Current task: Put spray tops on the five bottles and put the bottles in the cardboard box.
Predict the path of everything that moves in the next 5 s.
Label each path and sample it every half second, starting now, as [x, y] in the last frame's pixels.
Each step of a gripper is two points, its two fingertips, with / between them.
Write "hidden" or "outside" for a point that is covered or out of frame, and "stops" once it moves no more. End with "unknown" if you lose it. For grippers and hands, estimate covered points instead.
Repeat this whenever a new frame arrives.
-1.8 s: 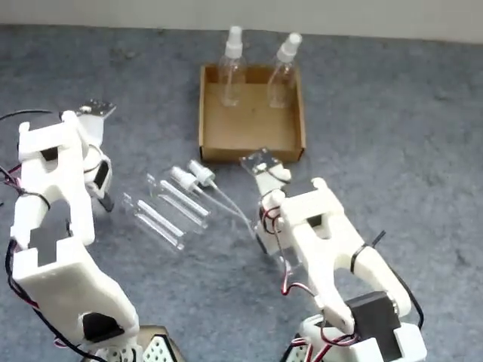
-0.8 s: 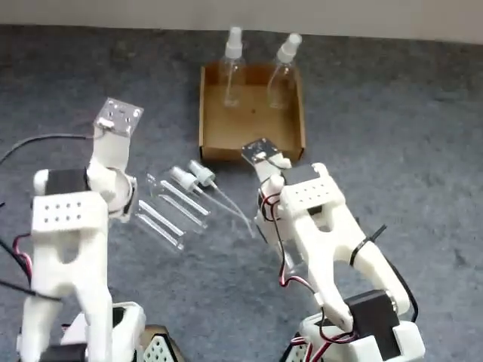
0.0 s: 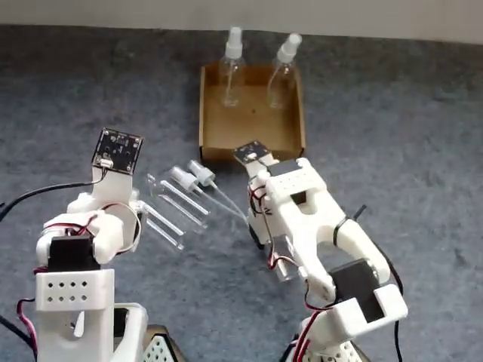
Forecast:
clear plastic bottle: [272, 248] [228, 199] [221, 210] [215, 222] [211, 228] [211, 228] [211, 228] [211, 228] [211, 228] [215, 217] [220, 213]
white spray top with tube: hidden [105, 175] [115, 161] [125, 148] [135, 141] [143, 145] [148, 148] [162, 163] [189, 193] [197, 197] [208, 186]
left gripper: [132, 198]/[116, 195] [118, 142]/[95, 146] [127, 129]/[100, 134] [135, 116]/[106, 123] [144, 110]/[113, 117] [153, 114]/[123, 121] [159, 116]/[129, 123] [171, 137]/[145, 142] [201, 173]/[177, 169] [205, 173]/[177, 168] [209, 175]/[179, 164]
right gripper: [259, 247]/[283, 238] [209, 209]/[241, 189] [200, 221]/[234, 199] [190, 233]/[227, 209] [185, 241]/[223, 215] [185, 241]/[223, 215] [185, 241]/[223, 215] [185, 241]/[223, 215] [186, 241]/[223, 216] [194, 228]/[229, 203] [200, 221]/[236, 198]

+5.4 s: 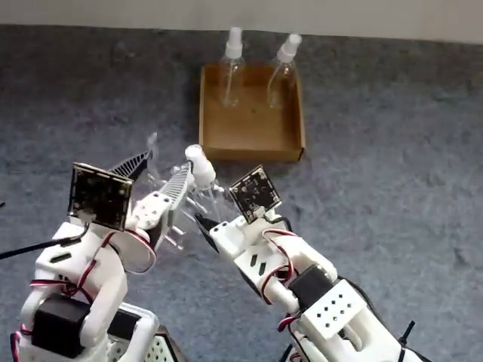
clear plastic bottle: [219, 213] [219, 213] [227, 194] [228, 154] [209, 124] [218, 134] [221, 140] [229, 103] [226, 95] [223, 97] [222, 102]
white spray top with tube: [208, 185] [208, 185] [219, 162] [224, 116] [208, 93] [219, 103] [226, 114] [237, 72] [230, 67] [224, 73] [223, 79]
left gripper: [189, 162]/[151, 152] [186, 146]/[161, 139] [183, 160]/[159, 156] [186, 181]/[154, 177] [209, 190]/[166, 175] [224, 188]/[182, 169] [222, 186]/[180, 169] [187, 175]/[148, 167] [170, 170]/[133, 165] [165, 168]/[128, 164] [165, 168]/[128, 164]
right gripper: [196, 216]/[234, 195] [196, 216]/[234, 195] [202, 189]/[242, 171] [201, 144]/[244, 130] [189, 126]/[227, 114] [200, 137]/[236, 125] [201, 140]/[239, 127] [211, 96]/[247, 86] [211, 90]/[242, 81] [209, 94]/[238, 85] [209, 97]/[238, 89]

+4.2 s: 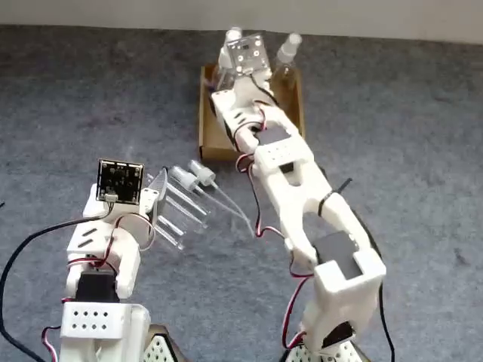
clear plastic bottle: [223, 94] [223, 99] [222, 104] [224, 106] [230, 107] [232, 107] [233, 108] hidden hidden hidden [233, 108]
white spray top with tube: [225, 69] [224, 75] [223, 82] [226, 85] [232, 84] [235, 85] [235, 86] hidden hidden hidden [235, 86]
left gripper: [165, 168]/[128, 164] [165, 168]/[128, 164] [165, 168]/[128, 164] [165, 168]/[128, 164] [165, 168]/[128, 164] [165, 168]/[128, 164] [165, 168]/[128, 164] [165, 168]/[128, 164] [165, 168]/[128, 164] [153, 166]/[115, 164] [122, 162]/[82, 165]
right gripper: [209, 91]/[239, 83] [209, 95]/[238, 87] [208, 99]/[237, 90] [210, 100]/[240, 92] [213, 99]/[246, 91] [214, 97]/[249, 90] [212, 97]/[248, 90] [206, 107]/[243, 96] [200, 117]/[239, 103] [190, 148]/[225, 130] [173, 210]/[198, 189]

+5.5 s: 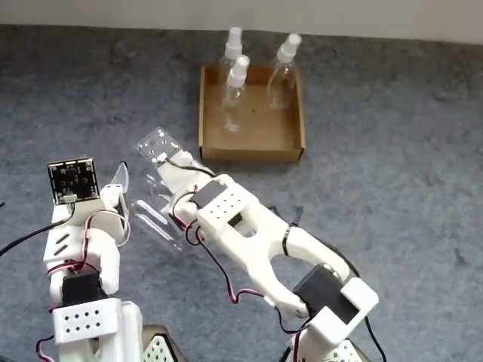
clear plastic bottle: [180, 204] [181, 212] [187, 235] [196, 223] [204, 212] [209, 204] [209, 204] [209, 204] [209, 204] [209, 204] hidden
clear plastic bottle: [155, 223] [151, 225] [143, 230] [155, 225] [167, 219] [174, 216] stops
left gripper: [124, 161]/[84, 165] [129, 162]/[89, 165] [135, 163]/[95, 164] [147, 168]/[108, 167] [158, 174]/[120, 170] [145, 191]/[109, 188] [115, 217]/[83, 219] [118, 228]/[88, 229] [123, 233]/[95, 232] stops
right gripper: [174, 219]/[200, 198] [185, 215]/[213, 194] [218, 212]/[246, 191] [255, 228]/[284, 212] [292, 244]/[322, 234] [311, 258]/[342, 250] [305, 265]/[336, 257] [291, 249]/[324, 237] [240, 210]/[269, 191] [195, 204]/[219, 183] [192, 219]/[214, 198]

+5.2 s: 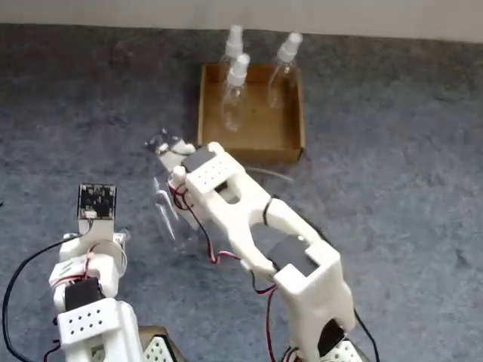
clear plastic bottle: hidden hidden [297, 181] [310, 212] [317, 231] stops
left gripper: [124, 233]/[95, 232] [124, 233]/[95, 232] [124, 233]/[95, 232] [147, 221]/[120, 209] [178, 207]/[155, 187] [204, 195]/[186, 172] [204, 186]/[186, 167] [202, 186]/[186, 167] [204, 183]/[186, 169] [201, 185]/[188, 170] [198, 188]/[189, 172]
right gripper: [195, 225]/[217, 204] [238, 209]/[263, 193] [281, 192]/[310, 181] [295, 220]/[323, 212] [304, 237]/[331, 231] stops

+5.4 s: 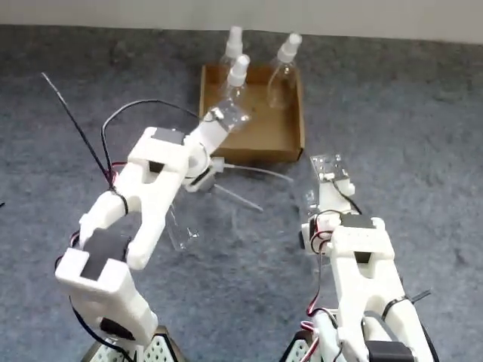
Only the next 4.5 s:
clear plastic bottle: [177, 215] [171, 216] [174, 211] [174, 211] [174, 211] [158, 222] [162, 213] stops
white spray top with tube: [214, 186] [183, 175] [154, 166] [154, 168] [155, 168] [135, 134] [89, 145] [112, 195] [119, 198] [116, 198]
left gripper: [195, 189]/[190, 173] [158, 182]/[153, 162] [123, 161]/[123, 143] [138, 159]/[128, 155] [149, 155]/[131, 161] [136, 109]/[121, 114] [111, 119]/[97, 112] [130, 182]/[115, 175] [144, 185]/[123, 175] [138, 189]/[122, 179]

